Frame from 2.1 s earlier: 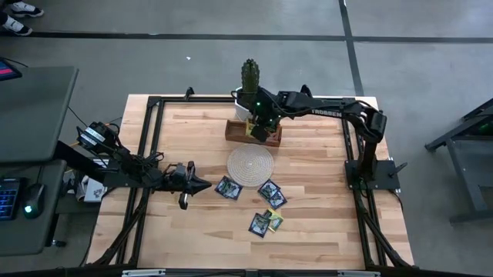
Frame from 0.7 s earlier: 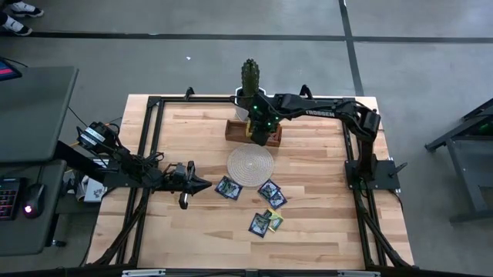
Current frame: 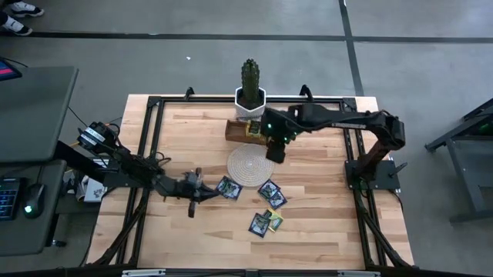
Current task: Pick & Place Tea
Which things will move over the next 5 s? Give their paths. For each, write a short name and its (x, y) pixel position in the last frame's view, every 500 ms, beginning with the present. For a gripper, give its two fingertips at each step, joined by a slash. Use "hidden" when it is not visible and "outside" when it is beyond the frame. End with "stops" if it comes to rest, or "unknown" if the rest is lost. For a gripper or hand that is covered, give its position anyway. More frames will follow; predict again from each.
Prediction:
yellow tea bag: (273, 220) (273, 220) (273, 220) (273, 220) (273, 220) (270, 219) (263, 216) (259, 216) (258, 214) stops
dark blue tea bag: (260, 225) (260, 225) (260, 225) (260, 225) (259, 225) (258, 225) (253, 224) (251, 224) stops
dark blue tea bag: (226, 187) (226, 187) hidden hidden hidden (218, 186) (202, 186) stops
dark blue tea bag: (232, 189) (232, 189) (232, 189) hidden hidden hidden (223, 188) stops
robot's left gripper: (219, 194)/(219, 194) (223, 202)/(223, 202) (236, 202)/(236, 202) (248, 207)/(248, 209) (258, 209)/(257, 215) (258, 209)/(258, 215) (256, 209)/(257, 214) (253, 203)/(255, 209) (247, 206)/(249, 211) stops
robot's right gripper: (270, 146)/(272, 139) (274, 174)/(276, 169) (274, 204)/(274, 204) (278, 215)/(278, 215) (279, 222)/(279, 222) (275, 224)/(275, 224) (267, 214)/(267, 214) (264, 215)/(264, 215) (262, 212)/(262, 212) (262, 215)/(262, 215) (263, 217)/(263, 217)

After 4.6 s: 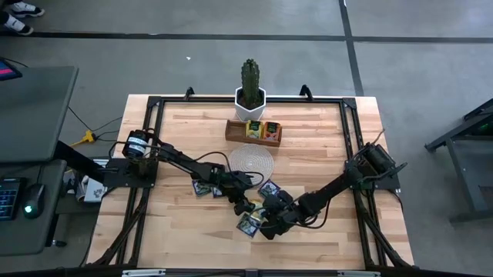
robot's left gripper: (244, 206)/(247, 211) (243, 205)/(246, 211) (244, 207)/(247, 212) (245, 209)/(246, 210) (245, 209)/(245, 209) (241, 188)/(241, 188) (241, 148)/(241, 148) (239, 128)/(239, 128) (248, 124)/(248, 124) stops
robot's right gripper: (262, 215)/(262, 215) (264, 217)/(264, 217) (258, 210)/(258, 210) (257, 211)/(257, 211) (256, 210)/(256, 210) (287, 192)/(287, 192) (299, 195)/(299, 195) (311, 208)/(311, 208) (307, 211)/(307, 211) stops

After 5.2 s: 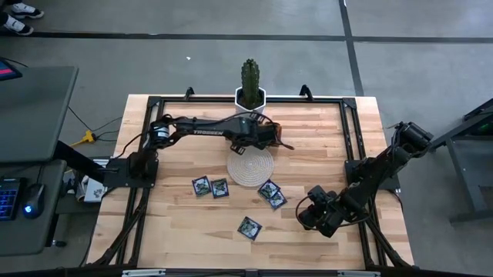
robot's left gripper: (249, 128)/(249, 128) (248, 129)/(247, 132) (252, 121)/(248, 129) (261, 137)/(258, 145) (259, 150)/(259, 150) (268, 151)/(268, 151) (266, 173)/(266, 173) (257, 185)/(257, 185) (254, 187)/(254, 187) (254, 192)/(254, 192) (256, 191)/(259, 194)
robot's right gripper: (306, 211)/(306, 211) (305, 211)/(305, 211) (304, 210)/(304, 210) (294, 205)/(294, 205) (295, 205)/(295, 205) (290, 200)/(290, 200) (282, 196)/(282, 196) (279, 189)/(279, 189) (276, 190)/(276, 190) (276, 189)/(276, 189) (272, 190)/(272, 190)

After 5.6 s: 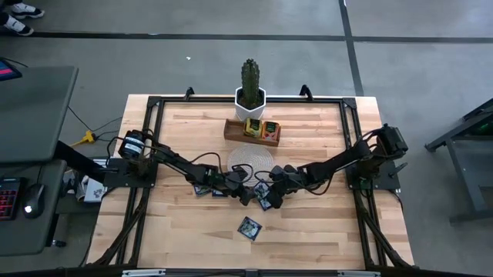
dark blue tea bag: (262, 189) (262, 189) (262, 189) (262, 188) (261, 185) (259, 176) hidden hidden hidden hidden hidden
robot's left gripper: (253, 193)/(257, 196) (254, 189)/(257, 192) (255, 186)/(259, 189) (256, 186)/(257, 186) (257, 185)/(257, 185) (251, 171)/(251, 171) (232, 146)/(232, 146) (228, 121)/(228, 121) (231, 123)/(231, 123) stops
robot's right gripper: (268, 189)/(268, 189) (268, 189)/(268, 189) (266, 189)/(266, 189) (266, 189)/(266, 189) (265, 191)/(265, 191) (272, 181)/(272, 181) (285, 184)/(285, 184) (287, 184)/(287, 184) (286, 181)/(286, 181) stops

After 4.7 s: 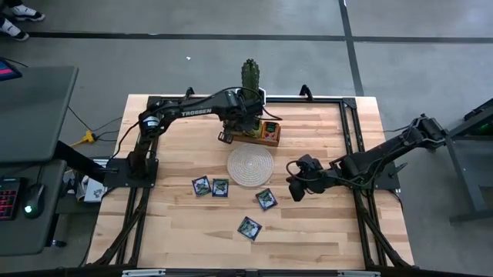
robot's left gripper: (233, 123)/(233, 123) (234, 123)/(234, 123) (232, 121)/(232, 121) (233, 120)/(232, 122) (234, 116)/(232, 122) (242, 121)/(241, 128) (248, 172)/(247, 178) (252, 197)/(251, 203) (253, 197)/(253, 203) (250, 194)/(251, 199) (250, 193)/(251, 199)
robot's right gripper: (286, 180)/(286, 180) (286, 179)/(286, 179) (286, 179)/(286, 179) (286, 179)/(286, 179) (287, 179)/(287, 179) (286, 183)/(286, 183) (271, 199)/(271, 199) (269, 206)/(269, 206) stops

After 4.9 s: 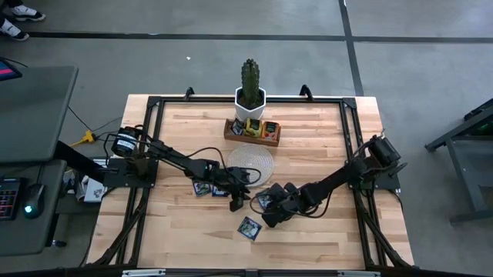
dark blue tea bag: (266, 199) (265, 200) (264, 201) (264, 202) (260, 207) (258, 209) (258, 210) (259, 210) hidden hidden hidden
robot's left gripper: (250, 193)/(251, 199) (253, 199)/(254, 204) (255, 197)/(256, 202) (257, 200)/(258, 205) (258, 202)/(259, 207) (257, 205)/(257, 206) (257, 205)/(257, 205) (257, 205)/(257, 205) (251, 195)/(251, 195) (240, 169)/(240, 169) (237, 129)/(237, 130)
robot's right gripper: (269, 206)/(269, 206) (268, 207)/(268, 207) (269, 210)/(269, 210) (266, 209)/(266, 209) (263, 210)/(263, 210) (260, 216)/(260, 216) (261, 213)/(261, 213) (270, 200)/(270, 200) (282, 194)/(282, 194) stops

